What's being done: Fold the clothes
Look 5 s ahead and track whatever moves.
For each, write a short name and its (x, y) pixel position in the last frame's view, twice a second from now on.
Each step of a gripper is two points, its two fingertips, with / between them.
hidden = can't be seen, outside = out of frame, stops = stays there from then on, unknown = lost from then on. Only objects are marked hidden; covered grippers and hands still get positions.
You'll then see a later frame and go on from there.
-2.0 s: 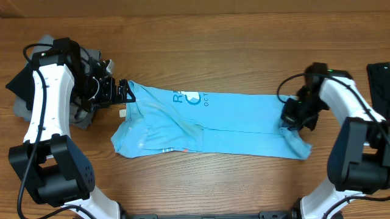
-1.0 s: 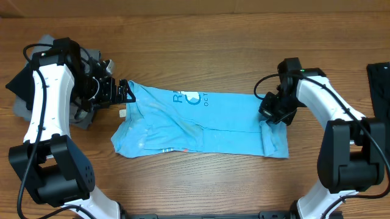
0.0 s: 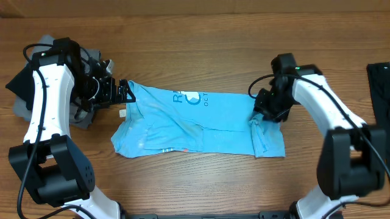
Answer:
robot's left gripper: (110, 106)/(135, 99) (111, 101)/(136, 95) (107, 88)/(134, 86) (106, 88)/(134, 86) (106, 87)/(134, 85) (100, 84)/(129, 83) (95, 85)/(126, 84) stops
robot's right gripper: (254, 111)/(265, 117) (296, 103)/(298, 105) (269, 102)/(270, 103) (266, 110)/(269, 112) (255, 139)/(255, 139) (231, 129)/(236, 129) (250, 99)/(260, 102) (246, 101)/(257, 105) (248, 106)/(256, 108) (243, 112)/(244, 112) (233, 107)/(244, 108)

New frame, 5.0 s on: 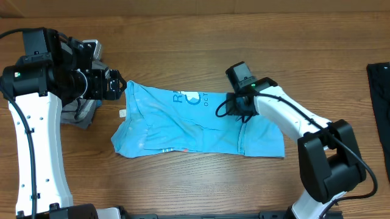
light blue t-shirt: (197, 123) (197, 123) (197, 122) (197, 122) (197, 122) (202, 121) (214, 119) (222, 117) (214, 117) (207, 118) (203, 119)
robot's right gripper: (233, 107)/(244, 108) (247, 106)/(256, 108) (251, 102)/(251, 102) (244, 103)/(250, 104) (279, 97)/(287, 101) (279, 113)/(286, 119) (276, 120)/(276, 120) (304, 108)/(304, 108) (272, 100)/(272, 100) (248, 107)/(248, 107) (228, 112)/(229, 112)

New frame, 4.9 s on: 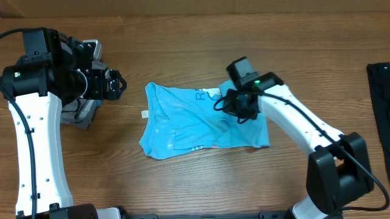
light blue t-shirt: (203, 119) (203, 119) (203, 119) (203, 119) (203, 119) (203, 119) (203, 119) (203, 119) (203, 119) (204, 119) (211, 119)
robot's right gripper: (232, 111)/(232, 111) (220, 110)/(231, 114) (234, 121)/(251, 124) (216, 131)/(217, 131) (237, 121)/(238, 121) (217, 139)/(217, 139) (231, 133)/(231, 133) (220, 138)/(220, 138) (225, 110)/(225, 110) (239, 114)/(241, 115) (243, 111)/(244, 111)

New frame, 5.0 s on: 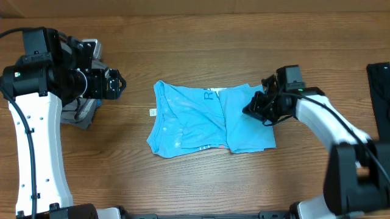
light blue t-shirt: (211, 119) (211, 119) (211, 119) (211, 119) (214, 120) (207, 121) (165, 125) (158, 123) (167, 124) (167, 124) (170, 125)
robot's left gripper: (94, 84)/(125, 83) (92, 87)/(123, 85) (144, 103)/(164, 101) (155, 119)/(169, 115) (175, 116)/(187, 111) (177, 120)/(177, 120) (114, 115)/(114, 114) (164, 107)/(167, 107) (186, 119)/(199, 120) (143, 105)/(143, 104) (169, 132)/(169, 132)
robot's right gripper: (243, 111)/(244, 111) (249, 97)/(253, 98) (250, 100)/(258, 102) (254, 106)/(263, 108) (255, 105)/(265, 108) (260, 105)/(268, 107) stops

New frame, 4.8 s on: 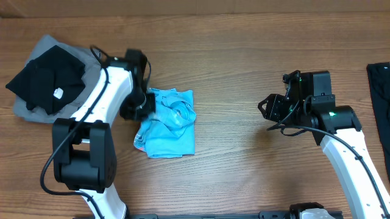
light blue t-shirt: (167, 124) (175, 127) (176, 127) (176, 127) (176, 127) (176, 126) (176, 126) (176, 126) (179, 126) stops
robot's left gripper: (148, 122)/(148, 122) (188, 143)/(189, 143) (168, 112)/(169, 112) (178, 98)/(179, 98) (193, 80)/(193, 80) (159, 100)/(162, 99) (162, 121)/(164, 121) (166, 128)/(168, 128) (166, 128)/(168, 128) (163, 128)/(166, 127) (154, 138)/(157, 137)
robot's right gripper: (259, 106)/(268, 109) (259, 105)/(269, 108) (247, 103)/(257, 106) (244, 110)/(251, 112) (230, 117)/(241, 117) (198, 141)/(214, 131) (202, 139)/(216, 131) (185, 134)/(197, 130) (216, 131)/(221, 130) (190, 123)/(199, 121) (204, 137)/(210, 137)

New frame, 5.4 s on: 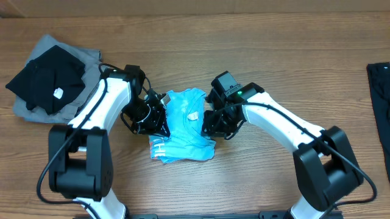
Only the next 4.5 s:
light blue t-shirt: (180, 127) (179, 128) (179, 128) (179, 128) (179, 128) (179, 128) (179, 129) (174, 126) (169, 124) (170, 123)
robot's left gripper: (166, 135)/(169, 135) (165, 168)/(166, 168) (154, 163)/(156, 162) (146, 112)/(147, 112) (146, 117)/(147, 117) (144, 116)/(145, 116) (168, 151)/(168, 151) (159, 140)/(161, 139) (134, 109)/(140, 106) (138, 136)/(145, 133)
robot's right gripper: (201, 135)/(207, 135) (190, 137)/(197, 138) (205, 138)/(210, 140) (186, 107)/(192, 108) (198, 128)/(201, 129) (199, 115)/(201, 115) (187, 92)/(188, 92) (208, 117)/(208, 117) (215, 104)/(215, 104) (192, 112)/(192, 112)

